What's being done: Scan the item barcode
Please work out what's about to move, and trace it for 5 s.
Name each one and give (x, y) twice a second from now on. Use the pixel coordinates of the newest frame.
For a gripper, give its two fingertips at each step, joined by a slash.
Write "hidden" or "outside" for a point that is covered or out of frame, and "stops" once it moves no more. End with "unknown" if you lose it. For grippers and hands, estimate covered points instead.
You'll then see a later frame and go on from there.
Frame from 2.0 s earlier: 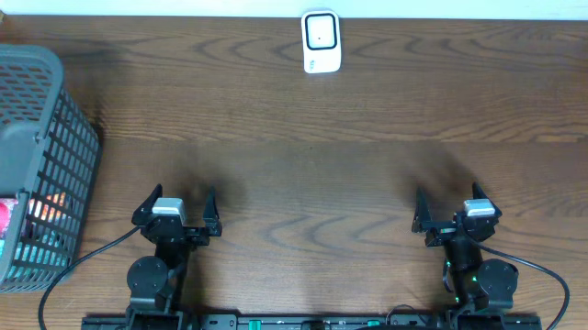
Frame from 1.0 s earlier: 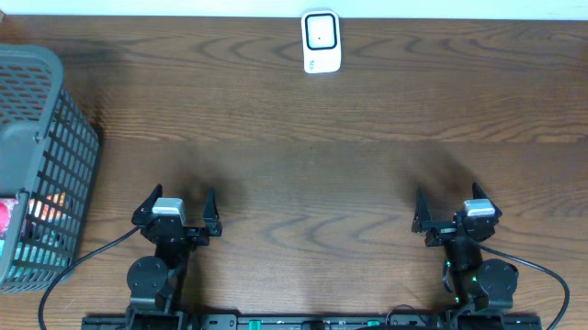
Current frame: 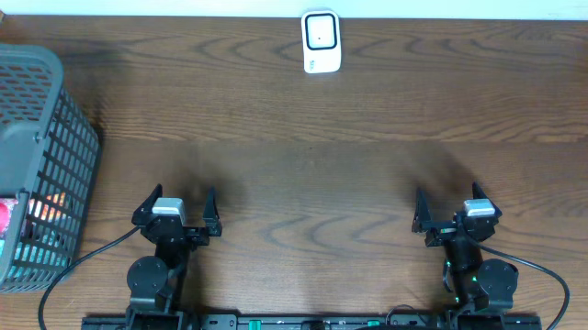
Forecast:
left gripper: (159, 184)/(212, 187) (185, 186)/(228, 201) (222, 188)/(248, 220) (207, 168)/(241, 222) (143, 67)/(168, 127) outside outside outside (0, 215)/(18, 234) (5, 234)/(28, 252) (11, 237)/(28, 249)

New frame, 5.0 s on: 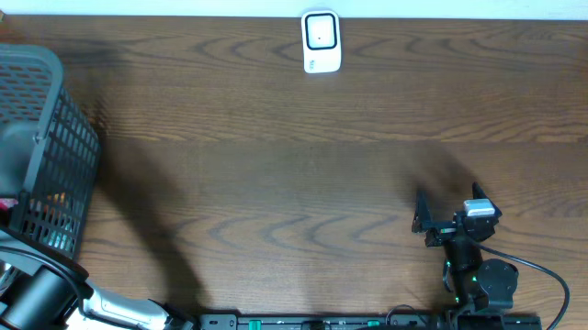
teal wipes packet: (32, 251) (18, 190) (4, 130) (162, 104) (298, 126) (331, 158) (342, 166) stops
left gripper: (11, 237)/(28, 249) outside outside (246, 92)/(237, 115) (300, 112)/(298, 138) (340, 143)/(336, 163) (341, 138)/(336, 159) (165, 87)/(169, 111) (9, 110)/(28, 126) outside outside

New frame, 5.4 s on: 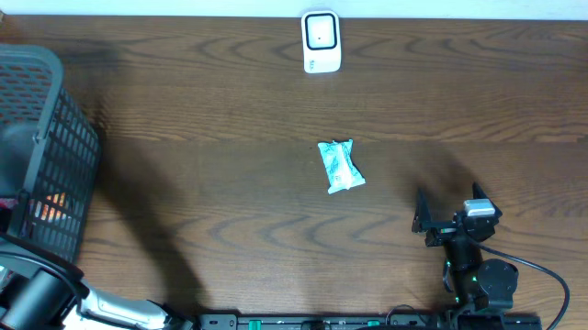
teal wipes packet: (342, 166) (342, 166) (342, 166) (342, 166) (342, 166) (342, 166) (350, 163) (362, 159) stops
red candy bar: hidden hidden (0, 172) (54, 83) (192, 88) (311, 139) (330, 137) (326, 122) (318, 116) stops
left gripper: (0, 215)/(11, 234) (0, 225)/(7, 234) outside (86, 27)/(81, 55) (196, 80)/(192, 103) (315, 134)/(311, 151) (333, 135)/(329, 148) (315, 100)/(311, 120) (244, 24)/(239, 55) outside outside

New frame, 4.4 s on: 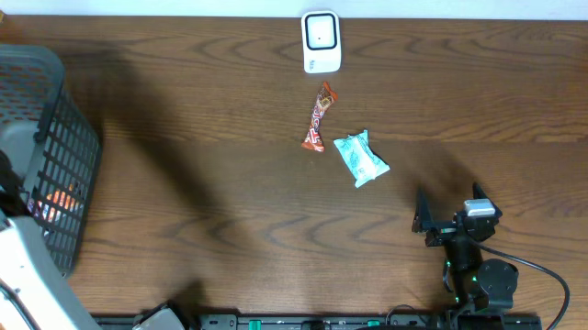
purple and pink pack: (13, 218) (13, 218) (12, 215) (5, 150) (230, 126) (287, 144) (286, 150) stops
left gripper: outside outside (12, 186)/(29, 213) outside (287, 124)/(281, 148) (312, 129)/(306, 152) (259, 123)/(258, 152) outside outside (14, 179)/(23, 206) (37, 183)/(46, 209)

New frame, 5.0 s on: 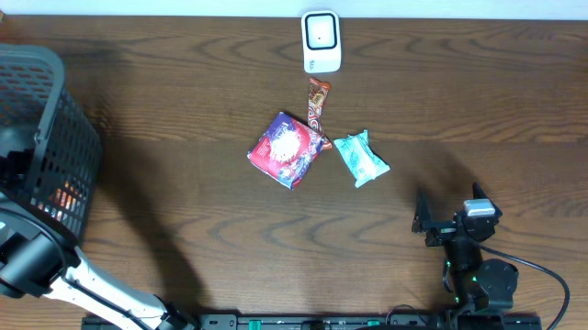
small orange packet: (62, 202) hidden hidden (264, 96) (320, 141) (336, 158) stops
left gripper: (37, 183)/(46, 209) (25, 187)/(34, 207) outside (268, 105)/(263, 136) (335, 137)/(326, 161) (304, 138)/(300, 166) (266, 132)/(266, 164) stops
right gripper: (420, 188)/(475, 183) (420, 188)/(475, 183) (420, 188)/(475, 183) (420, 188)/(475, 183) (420, 188)/(475, 183) (420, 188)/(475, 183) (409, 198)/(454, 183) (390, 195)/(412, 171) (383, 148)/(387, 140) (366, 142)/(368, 137) (358, 152)/(359, 147)

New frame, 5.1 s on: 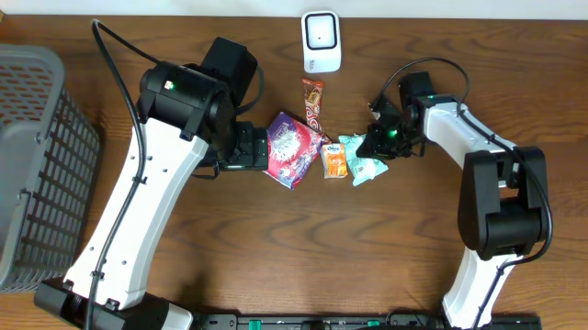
teal wipes packet: (363, 158) (427, 157) (466, 157) (468, 162) (470, 165) (469, 165) (478, 156) (452, 157) (432, 158) (426, 158) (426, 158)
right gripper: (357, 154)/(358, 149) (417, 153)/(419, 148) (454, 148)/(457, 144) (460, 139)/(462, 134) (469, 139)/(470, 134) (487, 179)/(469, 157) (479, 156)/(476, 150) (445, 156)/(447, 150) (418, 145)/(422, 139) (421, 125)/(425, 119) (434, 113)/(436, 107)

